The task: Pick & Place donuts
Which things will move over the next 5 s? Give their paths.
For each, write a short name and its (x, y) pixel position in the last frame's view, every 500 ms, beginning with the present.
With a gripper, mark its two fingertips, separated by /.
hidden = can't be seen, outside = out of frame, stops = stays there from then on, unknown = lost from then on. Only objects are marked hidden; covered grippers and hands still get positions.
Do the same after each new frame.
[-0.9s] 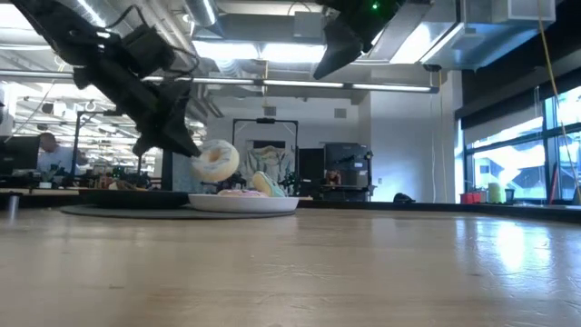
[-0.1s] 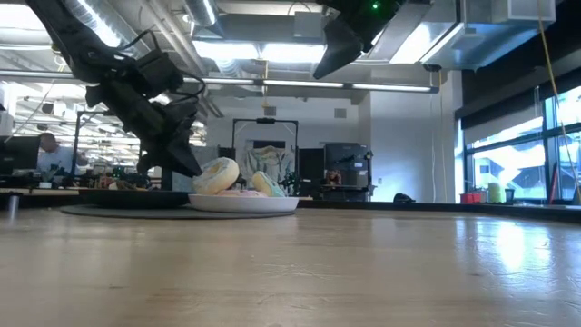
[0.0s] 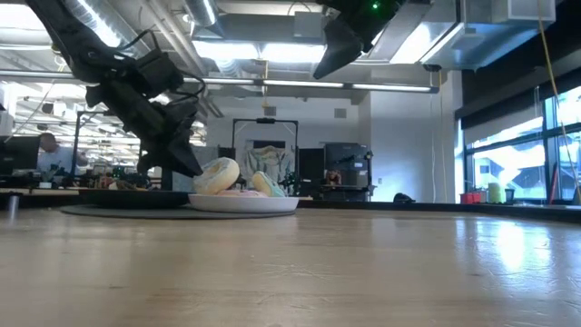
robot's left gripper: (198, 176)/(200, 174) (195, 179)/(201, 173) (199, 168)/(207, 161) (189, 104)/(190, 94) (163, 83)/(163, 72) (157, 90)/(158, 81) (157, 87)/(159, 78) (162, 93)/(163, 84) (162, 105)/(164, 96) stops
robot's right gripper: (317, 78)/(321, 76) (317, 78)/(321, 76) (322, 84)/(325, 81) (388, 100)/(388, 104) (431, 108)/(430, 114) (447, 97)/(444, 104) (453, 95)/(449, 102) (454, 93)/(450, 100) (452, 101)/(448, 107) stops

